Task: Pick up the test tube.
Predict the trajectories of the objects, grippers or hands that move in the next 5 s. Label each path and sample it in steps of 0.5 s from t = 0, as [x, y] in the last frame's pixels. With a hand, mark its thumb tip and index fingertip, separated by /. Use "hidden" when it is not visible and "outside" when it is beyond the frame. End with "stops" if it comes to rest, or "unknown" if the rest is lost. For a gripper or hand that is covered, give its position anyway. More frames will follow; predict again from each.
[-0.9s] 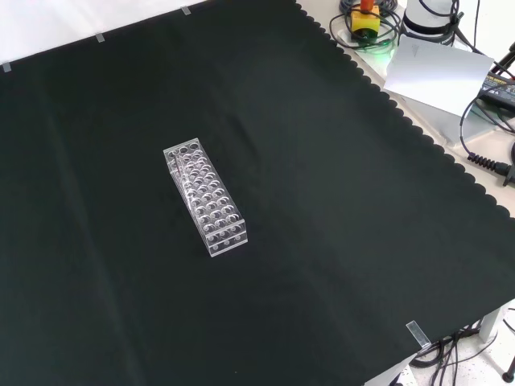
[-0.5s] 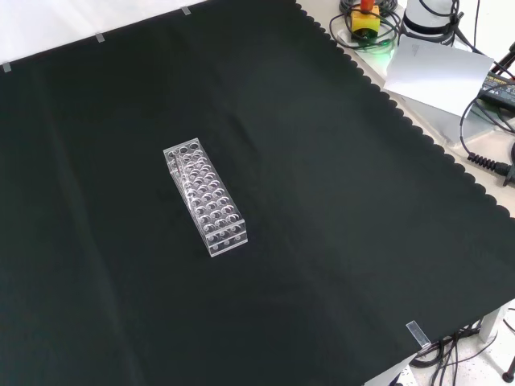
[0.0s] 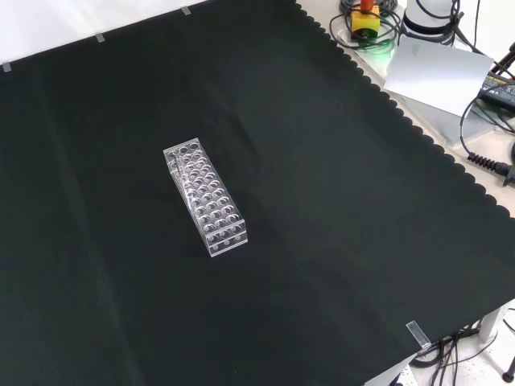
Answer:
clear test tube: [184, 178] [184, 178] [184, 178] [184, 178] [184, 178] [184, 178] [185, 178] [185, 178] [184, 175] [183, 168] [182, 161]
five-fingered robot hand: outside outside [243, 34]/[177, 21] [221, 79]/[156, 75] [207, 115]/[147, 117] [205, 134]/[151, 138] [205, 145]/[159, 150] [205, 156]/[167, 162] [201, 159]/[170, 164] [194, 157]/[170, 158] [187, 154]/[169, 152]

